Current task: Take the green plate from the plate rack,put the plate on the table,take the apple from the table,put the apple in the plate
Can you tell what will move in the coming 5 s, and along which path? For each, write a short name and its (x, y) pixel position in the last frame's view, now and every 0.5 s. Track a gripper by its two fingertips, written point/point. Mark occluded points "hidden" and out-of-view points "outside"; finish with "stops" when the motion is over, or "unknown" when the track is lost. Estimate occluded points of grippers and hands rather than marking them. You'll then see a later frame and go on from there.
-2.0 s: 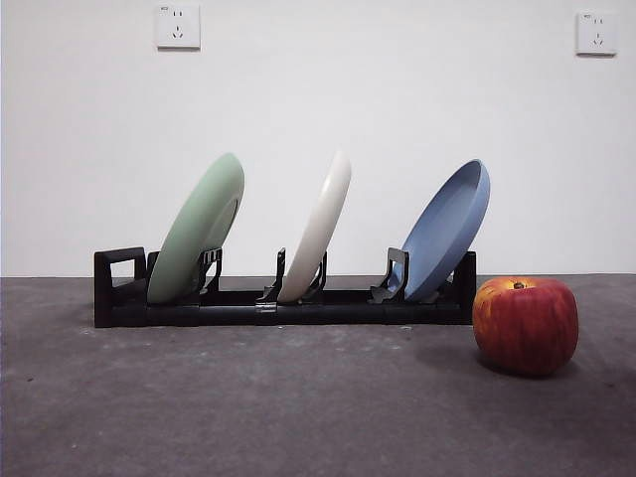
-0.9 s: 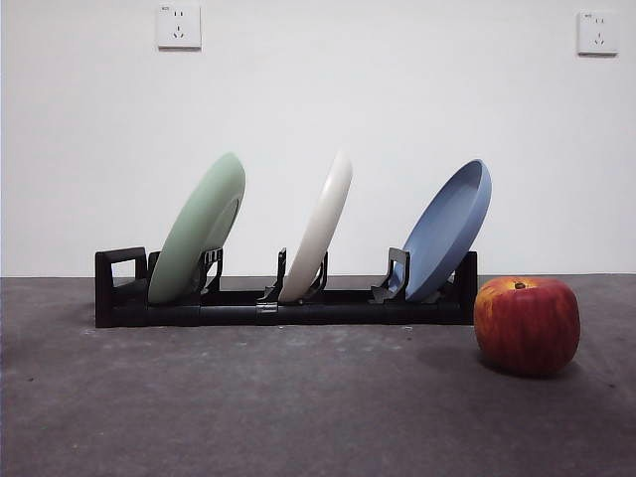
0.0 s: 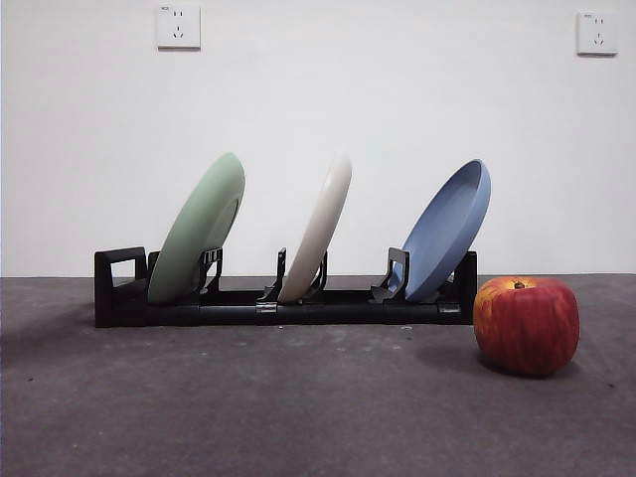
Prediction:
green plate: (196, 229) (196, 229) (196, 229) (196, 229) (196, 229) (196, 229) (196, 229) (201, 220) (255, 103) hidden (181, 213)
left gripper: outside outside outside (201, 139)/(258, 137) (211, 154)/(266, 145) (199, 162)/(245, 147) (202, 183)/(242, 175) (232, 165)/(242, 169) (277, 43)/(286, 47) outside (256, 161)/(266, 171)
right gripper: outside outside (575, 11)/(580, 14) (540, 13)/(546, 17) (539, 15)/(546, 20) (541, 16)/(548, 21) (543, 16)/(550, 22) (547, 18)/(554, 24) (547, 18)/(554, 24) (554, 19)/(561, 25) (558, 21)/(565, 27)

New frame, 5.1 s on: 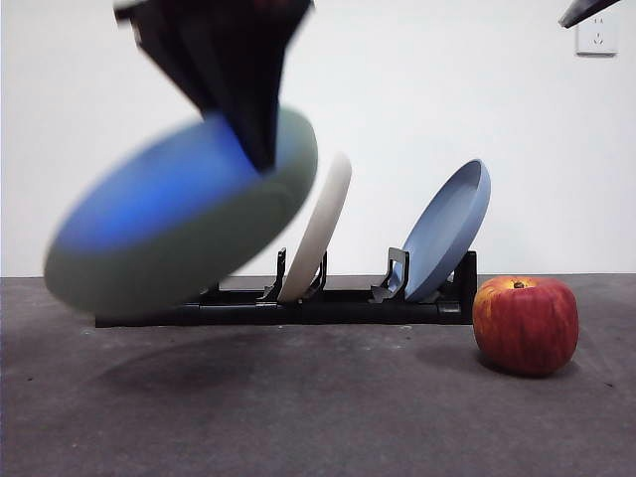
green plate: (181, 213) (205, 314) (218, 354) (222, 359) stops
red apple: (526, 326) (526, 326) (526, 326) (526, 326) (526, 326) (526, 326) (526, 326) (526, 326) (526, 326) (539, 327) (444, 291)
left gripper: (256, 161)/(266, 171) (279, 305)/(290, 317) (296, 361)/(318, 374) (294, 318)/(351, 336) outside outside outside outside outside outside outside
right gripper: (558, 22)/(566, 28) (561, 23)/(569, 29) (564, 25)/(571, 30) (564, 26)/(571, 31) outside outside outside (466, 255)/(575, 259) (454, 307)/(561, 290) (487, 325)/(575, 302) (399, 286)/(482, 267)

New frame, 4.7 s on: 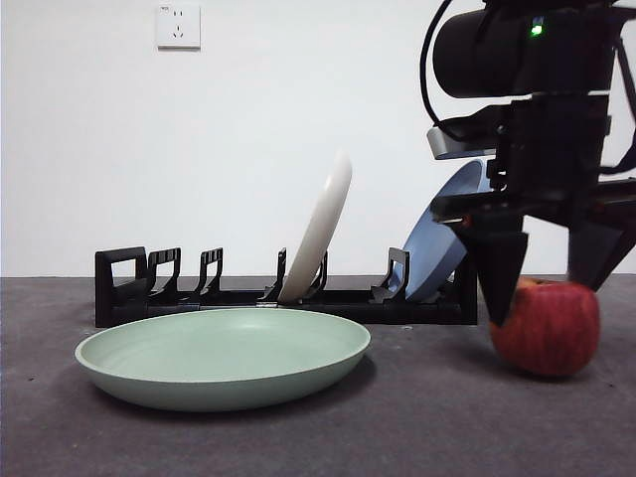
red apple: (545, 327) (400, 275) (260, 229) (239, 321) (236, 321) (233, 322) (229, 323) (224, 324) stops
right gripper: (499, 326)/(578, 301) (355, 269)/(439, 252) (217, 218)/(304, 209) (195, 315)/(283, 298) (191, 316)/(283, 303) (188, 316)/(287, 306) (195, 220)/(299, 231) (202, 111)/(308, 145) outside outside outside

